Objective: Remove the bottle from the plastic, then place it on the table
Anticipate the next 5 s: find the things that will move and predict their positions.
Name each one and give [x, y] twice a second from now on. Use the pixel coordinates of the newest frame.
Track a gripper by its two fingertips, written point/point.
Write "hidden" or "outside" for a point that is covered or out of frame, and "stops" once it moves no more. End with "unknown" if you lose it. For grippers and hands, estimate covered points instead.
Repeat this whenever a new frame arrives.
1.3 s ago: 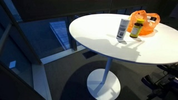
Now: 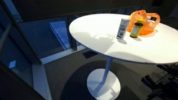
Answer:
white bottle with orange label: [145, 25] [145, 25] [145, 25] [145, 25] [145, 25] [145, 25] [145, 25] [145, 25] [145, 25] [145, 21] [144, 14]
gripper: [158, 2]/[155, 6] outside outside outside outside outside/[147, 0] [160, 1]/[146, 3] [157, 11]/[143, 12] [156, 17]/[143, 18] [151, 19]/[145, 20] [151, 8]/[145, 8]

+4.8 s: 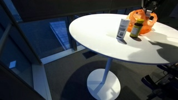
white bottle with orange label: [145, 19] [143, 6] [138, 0] [136, 2] [134, 5] [131, 13] [127, 23] [124, 27] hidden hidden hidden
gripper: [151, 14]/[144, 15] outside outside outside outside [136, 5]/[131, 6] [132, 15]/[127, 16] [129, 20]/[125, 21] [132, 15]/[122, 18] [140, 4]/[130, 5] outside

